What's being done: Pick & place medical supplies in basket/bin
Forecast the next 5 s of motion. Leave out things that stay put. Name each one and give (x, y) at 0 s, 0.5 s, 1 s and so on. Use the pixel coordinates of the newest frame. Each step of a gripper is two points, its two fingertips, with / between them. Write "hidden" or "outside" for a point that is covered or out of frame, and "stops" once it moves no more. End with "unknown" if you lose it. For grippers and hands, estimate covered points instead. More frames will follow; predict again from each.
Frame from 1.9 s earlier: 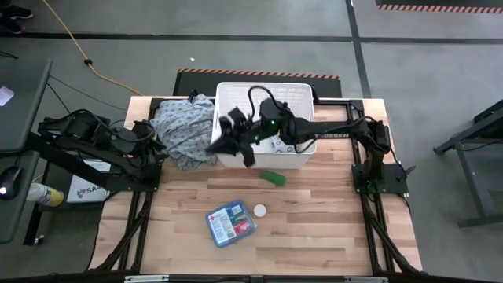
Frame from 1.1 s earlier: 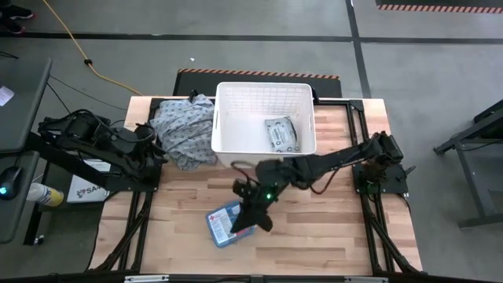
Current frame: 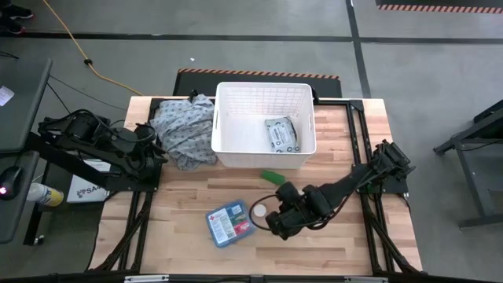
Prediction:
robot's right gripper: (283, 208)/(283, 208) (287, 203)/(287, 203) (284, 203)/(288, 200) (277, 202)/(285, 195) (275, 204)/(283, 198) (271, 200)/(279, 193) (266, 196)/(274, 189) (266, 197)/(275, 191) (270, 202)/(279, 196) (269, 199)/(278, 193) (269, 196)/(277, 191)

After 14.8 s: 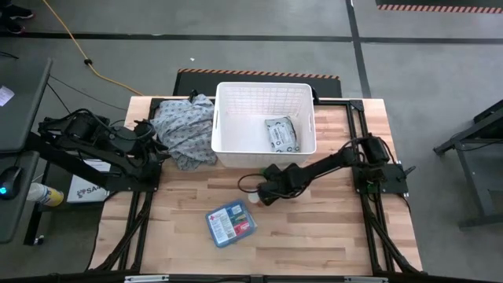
green packet: (272, 176) hidden hidden hidden (268, 178) (262, 165) (259, 145) (260, 126) (264, 107) hidden hidden
robot's right gripper: (269, 186)/(280, 177) (269, 184)/(278, 177) (274, 188)/(275, 186) (277, 197)/(279, 196) (275, 194)/(277, 192) (265, 172)/(267, 171) (261, 157)/(262, 156) (261, 142)/(263, 140) (269, 116)/(270, 114) (270, 110)/(272, 108) (264, 122)/(265, 121)

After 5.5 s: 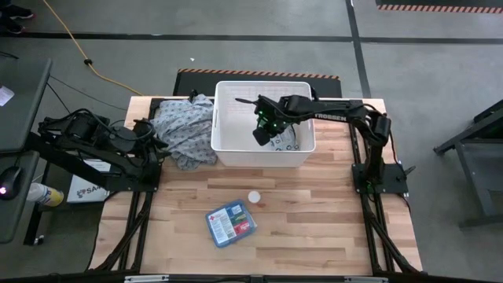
robot's left gripper: (168, 146)/(172, 154) (168, 145)/(172, 153) (168, 144)/(172, 153) (168, 144)/(172, 153) (168, 144)/(172, 153) (168, 145)/(172, 154) (168, 149)/(171, 157) (169, 153)/(172, 161) (174, 164)/(177, 173) (193, 176)/(195, 186) (228, 198)/(228, 208)
robot's right gripper: (268, 133)/(269, 131) (271, 139)/(273, 138) (268, 140)/(271, 138) (265, 140)/(270, 137) (255, 136)/(261, 131) (236, 112)/(241, 107) (225, 116)/(227, 110) (237, 162)/(239, 155) (251, 195)/(254, 188) (278, 215)/(282, 206) (303, 237)/(306, 227)

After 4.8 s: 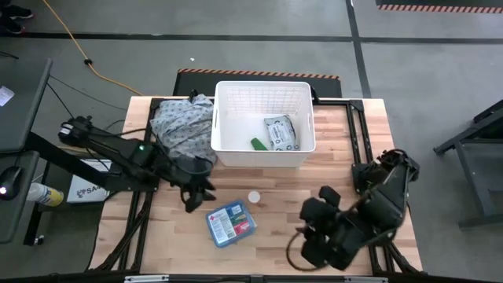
robot's left gripper: (214, 190)/(215, 200) (239, 208)/(239, 218) (246, 213)/(248, 223) (249, 209)/(255, 225) (249, 207)/(255, 223) (245, 195)/(254, 210) stops
robot's right gripper: (296, 227)/(300, 218) (310, 244)/(311, 233) (312, 246)/(312, 235) (313, 247)/(313, 236) (313, 248)/(313, 236) (313, 247)/(313, 235) (312, 246)/(312, 234) (311, 244)/(312, 234) (312, 242)/(314, 232) (309, 238)/(311, 228) (308, 236)/(309, 227)

